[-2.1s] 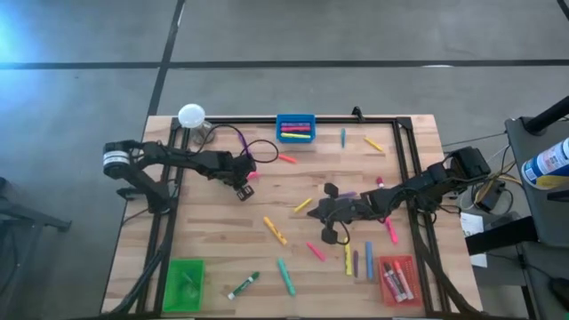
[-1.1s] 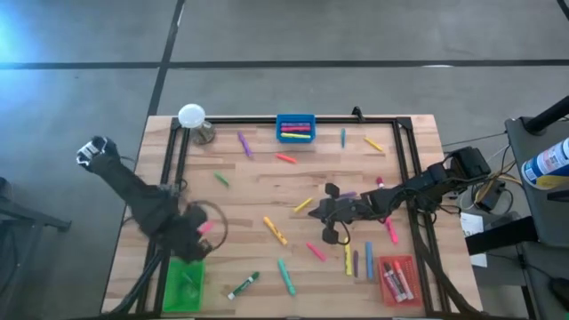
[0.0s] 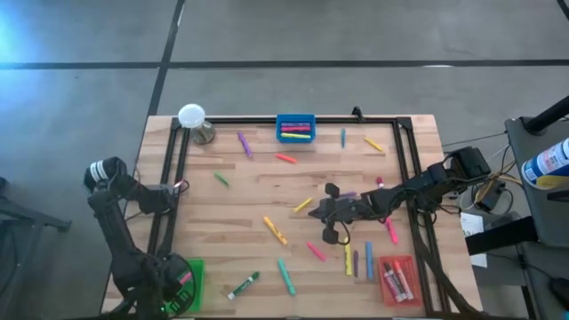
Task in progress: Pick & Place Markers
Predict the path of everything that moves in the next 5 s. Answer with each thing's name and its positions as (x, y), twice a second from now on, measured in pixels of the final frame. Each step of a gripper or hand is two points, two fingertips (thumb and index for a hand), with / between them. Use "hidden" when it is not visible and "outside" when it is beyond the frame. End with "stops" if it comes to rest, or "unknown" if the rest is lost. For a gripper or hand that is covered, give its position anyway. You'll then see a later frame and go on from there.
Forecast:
robot's left gripper: (174, 289)/(176, 291) (176, 282)/(179, 285) (187, 275)/(187, 276) (241, 256)/(241, 256) (277, 223)/(277, 223) (264, 211)/(264, 211) stops
robot's right gripper: (308, 215)/(308, 215) (308, 215)/(308, 215) (308, 215)/(308, 215) (306, 214)/(306, 214) (315, 209)/(315, 209) (328, 215)/(330, 210) (307, 220)/(307, 210) (301, 216)/(300, 208) (300, 211)/(299, 207) (299, 211)/(298, 206) (296, 208)/(294, 199)

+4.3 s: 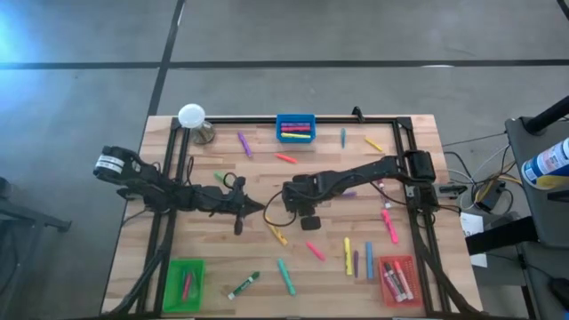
robot's left gripper: (266, 207)/(266, 207) (266, 207)/(266, 207) (266, 207)/(266, 207) (266, 207)/(266, 207) (267, 204)/(267, 205) (267, 204)/(267, 205) (269, 202)/(269, 203) (280, 202)/(280, 203) (289, 210)/(289, 211) (291, 203)/(291, 205) (288, 187)/(288, 187)
robot's right gripper: (299, 211)/(298, 207) (297, 210)/(296, 202) (294, 203)/(293, 195) (295, 204)/(295, 198) (295, 203)/(294, 199) (296, 204)/(295, 201) (285, 199)/(285, 197) (292, 200)/(292, 198) (290, 209)/(290, 206) stops

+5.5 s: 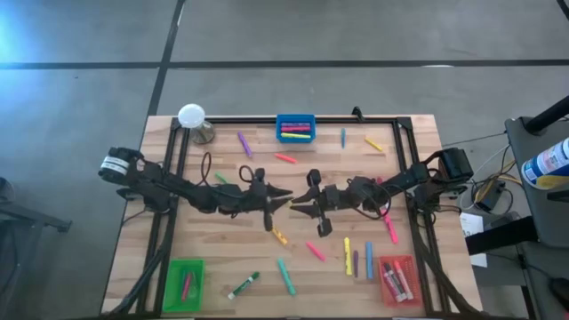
thin yellow marker: (292, 204) (294, 205) (296, 206) (297, 206) (295, 207) (281, 215) (242, 252) (204, 274) (188, 273) (185, 271) hidden
robot's left gripper: (292, 192)/(293, 197) (292, 212)/(290, 221) (294, 205)/(293, 214) (297, 205)/(296, 214) (300, 208)/(300, 212) (284, 215)/(284, 217) (241, 253)/(241, 255) (198, 284)/(198, 286) (181, 279)/(182, 281) (181, 281)/(183, 283) (173, 284)/(176, 286)
robot's right gripper: (290, 206)/(290, 203) (297, 208)/(296, 205) (297, 209)/(296, 206) (297, 209)/(296, 206) (296, 209)/(295, 206) (298, 204)/(297, 195) (304, 200)/(304, 194) (307, 202)/(306, 197) stops

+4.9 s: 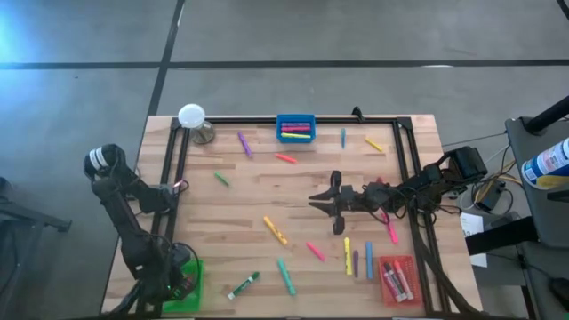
robot's left gripper: (174, 283)/(176, 285) (174, 285)/(176, 288) (174, 285)/(176, 287) (175, 284)/(178, 287) (181, 283)/(183, 286) (182, 283)/(184, 286) (187, 280)/(191, 285) (193, 285)/(196, 295) (234, 243)/(236, 248) (263, 216)/(263, 216) (270, 197)/(270, 197)

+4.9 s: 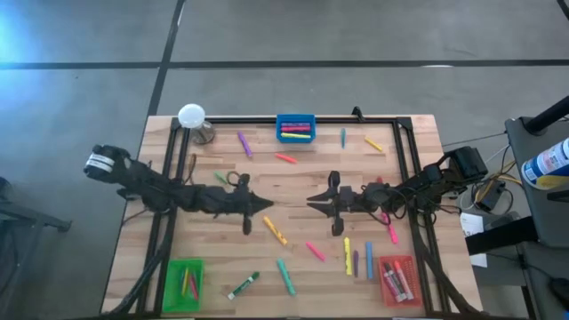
thick yellow highlighter: (348, 256) hidden hidden hidden hidden hidden hidden hidden (295, 129) stops
hand on the right: outside outside outside outside outside outside outside outside (317, 296)/(314, 285) (322, 302)/(320, 293) (331, 313)/(331, 306)
robot's left gripper: (273, 202)/(273, 202) (271, 194)/(271, 194) (271, 194)/(271, 194) (271, 195)/(271, 195) (271, 196)/(271, 196) (271, 194)/(271, 194) (269, 188)/(269, 188) (265, 183)/(265, 183) stops
robot's right gripper: (307, 203)/(307, 200) (327, 213)/(328, 210) (346, 239)/(352, 233) (341, 249)/(348, 242) (340, 248)/(346, 243) (332, 246)/(334, 244) (298, 181)/(299, 178) (288, 119)/(289, 116) (284, 122)/(284, 119) (285, 125)/(285, 119) (292, 120)/(292, 116)

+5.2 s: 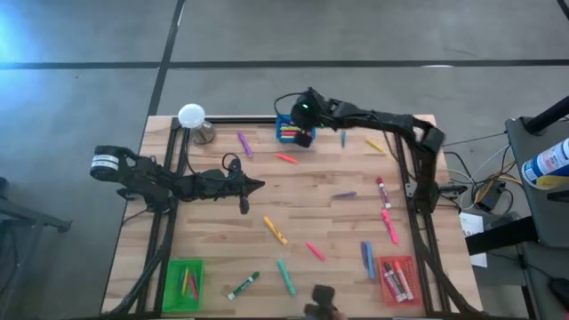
pink marker: (316, 252) (316, 252) (316, 252) (316, 252) (316, 252) (316, 252) (316, 252) (314, 250) (311, 246) (302, 243) (295, 243)
robot's left gripper: (265, 183)/(265, 183) (265, 184)/(265, 184) (267, 183)/(267, 183) (270, 205)/(270, 205) (264, 223)/(264, 228) (274, 252)/(272, 258) (280, 241)/(279, 246) (276, 226)/(277, 226) (280, 224)/(281, 228) (282, 234)/(282, 239) (282, 237)/(282, 241)
robot's right gripper: (296, 122)/(296, 121) (313, 155)/(313, 155) (336, 177)/(336, 177) (330, 194)/(331, 192) (320, 203)/(321, 198) (317, 220)/(318, 214) (321, 259)/(324, 249) (320, 256)/(322, 249) (319, 246)/(319, 244) (302, 246)/(303, 244) (299, 244)/(300, 242)

